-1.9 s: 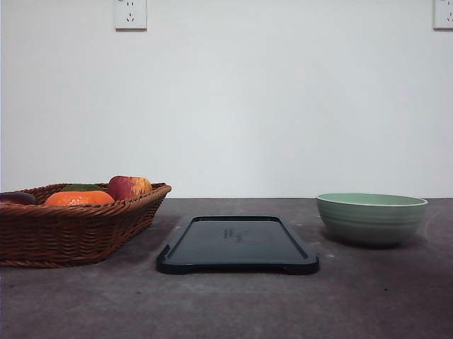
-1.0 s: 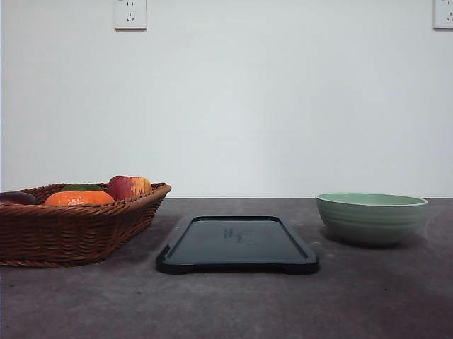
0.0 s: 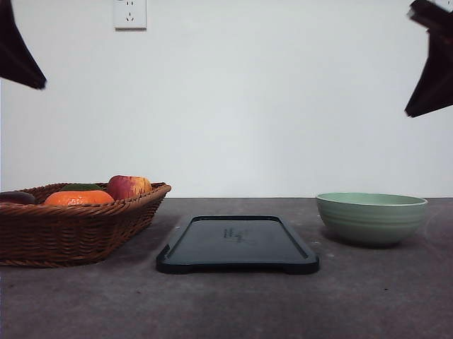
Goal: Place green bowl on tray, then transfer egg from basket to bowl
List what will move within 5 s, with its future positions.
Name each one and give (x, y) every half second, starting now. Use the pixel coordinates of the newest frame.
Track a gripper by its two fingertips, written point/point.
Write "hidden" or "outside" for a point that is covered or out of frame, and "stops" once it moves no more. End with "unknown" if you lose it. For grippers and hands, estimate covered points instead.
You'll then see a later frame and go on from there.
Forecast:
green bowl: (372, 219) (372, 219) (372, 219) (372, 219) (369, 213) (359, 189) (306, 162) (247, 182) (229, 211) (229, 215) (229, 215)
robot's left gripper: (43, 78)/(43, 77) (45, 94)/(64, 83) (45, 94)/(64, 82) (46, 92)/(65, 81) (46, 92)/(65, 81) (46, 92)/(65, 81) (46, 92)/(65, 81) (45, 93)/(65, 81) (45, 93)/(65, 82) (45, 94)/(64, 82) (40, 101)/(60, 90)
robot's right gripper: (406, 113)/(407, 114) (381, 115)/(409, 127) (391, 94)/(423, 106) (408, 149)/(442, 156) (405, 209)/(418, 212) (419, 206)/(419, 206) (354, 149)/(354, 149) (272, 175)/(272, 175) (266, 200)/(266, 200) (256, 192)/(273, 196) (252, 129)/(268, 133)

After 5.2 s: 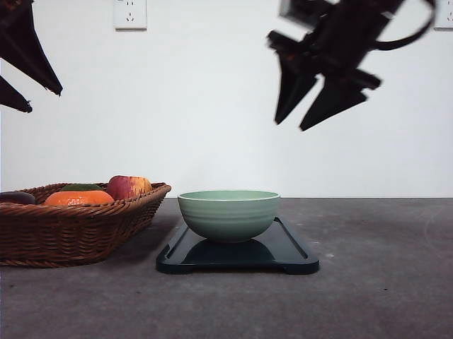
brown egg: hidden hidden hidden hidden hidden hidden hidden hidden (75, 192) (132, 125) (199, 137)
robot's left gripper: (39, 102)/(59, 91) (34, 108)/(55, 96) (36, 109)/(61, 98) (63, 152)/(92, 148) (75, 205)/(103, 203) (78, 214)/(106, 212) (76, 221)/(104, 219) (86, 221)/(93, 221) (84, 197)/(91, 197) (141, 128)/(147, 126) (221, 126)/(227, 124)
robot's right gripper: (275, 124)/(291, 129) (363, 140)/(383, 146) (379, 115)/(399, 122) (379, 115)/(399, 122) (379, 115)/(399, 122) stops

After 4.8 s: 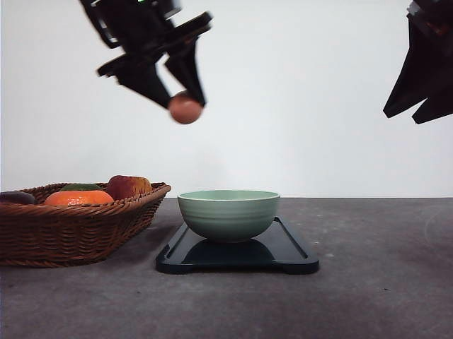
brown egg: (185, 108) (220, 180) hidden hidden hidden hidden hidden hidden hidden hidden hidden
robot's left gripper: (191, 109)/(197, 107) (238, 169)/(244, 168) (238, 222)/(245, 223) (230, 212)/(255, 213) (210, 139)/(234, 135) (99, 139)/(127, 131) outside outside outside outside outside
robot's right gripper: (382, 117)/(403, 122) (382, 117)/(403, 122) (382, 117)/(403, 122) (385, 121)/(406, 126) (389, 127)/(410, 132) (389, 127)/(410, 132) (389, 127)/(410, 132) (397, 129)/(398, 129) (391, 126)/(393, 127) stops

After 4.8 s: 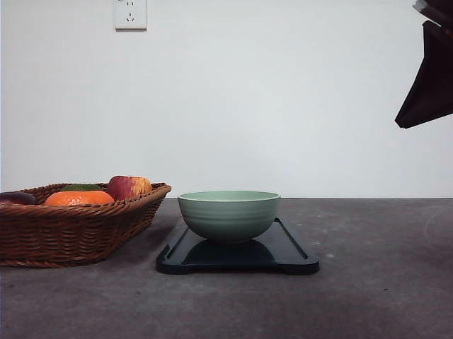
robot's right gripper: (391, 127)/(393, 127) (391, 126)/(392, 127) (391, 126)/(392, 126) outside outside stops

